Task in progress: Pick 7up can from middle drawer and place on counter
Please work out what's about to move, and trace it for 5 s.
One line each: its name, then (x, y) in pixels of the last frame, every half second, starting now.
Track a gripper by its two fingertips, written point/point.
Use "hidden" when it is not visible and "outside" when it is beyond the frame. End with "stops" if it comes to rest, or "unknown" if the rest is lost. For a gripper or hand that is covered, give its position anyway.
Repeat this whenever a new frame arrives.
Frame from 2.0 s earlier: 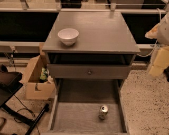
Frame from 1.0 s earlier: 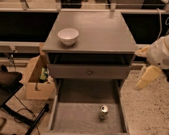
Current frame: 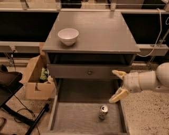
7up can: (103, 112) (103, 112) (103, 112) (103, 112) (103, 112) (103, 112) (103, 112) (103, 112) (103, 112) (103, 111) (102, 107)
robot gripper: (112, 71)/(109, 102) (111, 77)/(107, 105) (112, 80)/(110, 107) (114, 83)/(114, 109) (115, 85)/(116, 110) (113, 91)/(114, 116) (110, 96)/(112, 120) (108, 98)/(110, 122) (105, 102)/(106, 119) (102, 103)/(102, 114) (101, 99)/(101, 109)

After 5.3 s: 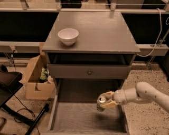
7up can: (101, 104) (104, 79) (106, 54) (104, 29) (97, 15) (91, 18) (87, 21) (83, 23) (79, 25) stops
robot gripper: (100, 96)/(100, 106) (102, 70)/(101, 80) (105, 44)/(103, 53) (103, 19)/(100, 27) (95, 6)/(92, 11) (89, 11)/(86, 15) (84, 14)/(82, 18) (81, 17)/(78, 21) (77, 19)/(74, 23) (77, 19)/(73, 24) (79, 17)/(71, 26)

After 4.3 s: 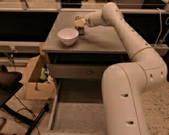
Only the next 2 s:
robot gripper: (77, 19)/(74, 23) (78, 18)/(71, 26) (85, 16)/(78, 24) (99, 12)/(92, 19) (119, 6)/(113, 12)

